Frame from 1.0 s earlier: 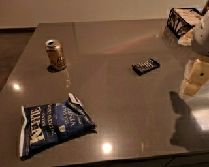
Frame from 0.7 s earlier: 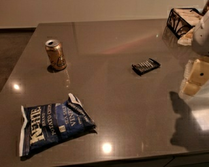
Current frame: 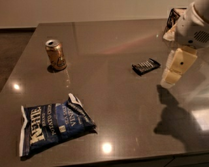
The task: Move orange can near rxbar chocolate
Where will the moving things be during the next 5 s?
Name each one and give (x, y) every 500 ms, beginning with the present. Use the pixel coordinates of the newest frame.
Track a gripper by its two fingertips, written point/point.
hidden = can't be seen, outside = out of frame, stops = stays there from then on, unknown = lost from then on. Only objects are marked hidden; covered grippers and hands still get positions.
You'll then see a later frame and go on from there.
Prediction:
orange can: (56, 55) (56, 55) (56, 55) (56, 55) (56, 55) (56, 55) (56, 55) (55, 55) (54, 57) (59, 55) (70, 50)
robot gripper: (165, 86)/(164, 37) (140, 77)/(144, 34) (115, 71)/(124, 31) (93, 66)/(105, 30) (73, 64)/(88, 29) (58, 64)/(73, 30) (46, 63)/(61, 31) (40, 62)/(54, 35) (43, 58)/(52, 43) (49, 56)/(55, 45) (60, 51)/(66, 40)

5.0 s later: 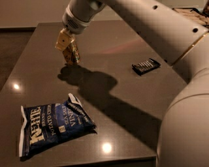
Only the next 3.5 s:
orange can: (70, 50) (84, 49) (98, 49) (108, 49) (115, 50) (118, 51) (122, 52) (124, 53)
robot gripper: (60, 51)/(66, 40) (74, 50)/(80, 39) (89, 48)/(94, 38) (100, 49)/(104, 39) (107, 49)/(111, 39) (111, 50)/(115, 40) (115, 51)/(118, 41) (117, 52)/(121, 42)

